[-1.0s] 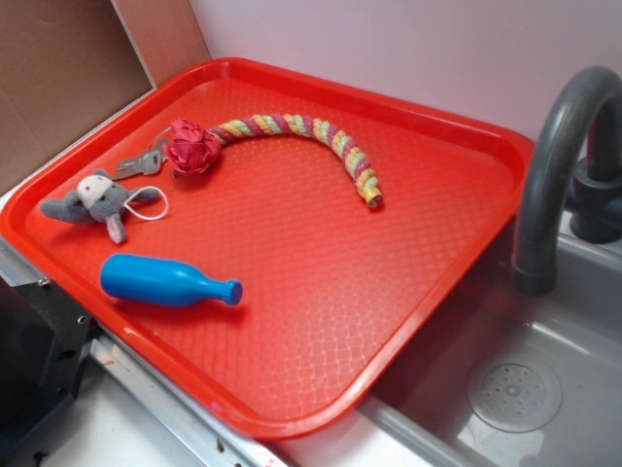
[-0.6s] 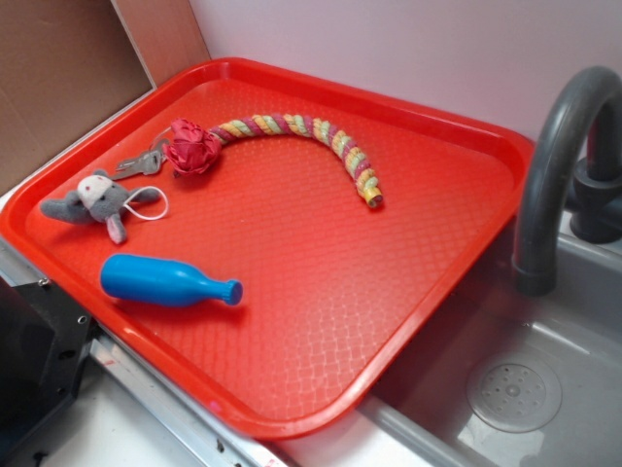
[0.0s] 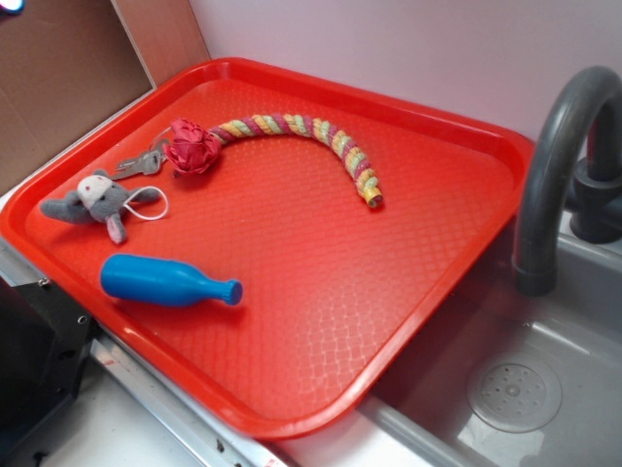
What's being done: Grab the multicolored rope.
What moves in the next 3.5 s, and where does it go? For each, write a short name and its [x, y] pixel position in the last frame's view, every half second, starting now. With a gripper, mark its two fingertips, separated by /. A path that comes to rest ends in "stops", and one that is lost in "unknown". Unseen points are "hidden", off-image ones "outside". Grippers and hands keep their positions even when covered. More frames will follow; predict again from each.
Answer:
multicolored rope: [311, 128] [311, 128] [311, 128] [311, 128] [311, 128] [304, 125] [266, 106] [229, 87]
robot's right gripper: [21, 13]/outside [135, 52]/[209, 7] [232, 77]/[297, 34] [280, 129]/[343, 96] [302, 158]/[365, 130] [314, 153]/[361, 133] [311, 150]/[337, 140] [249, 93]/[278, 89]

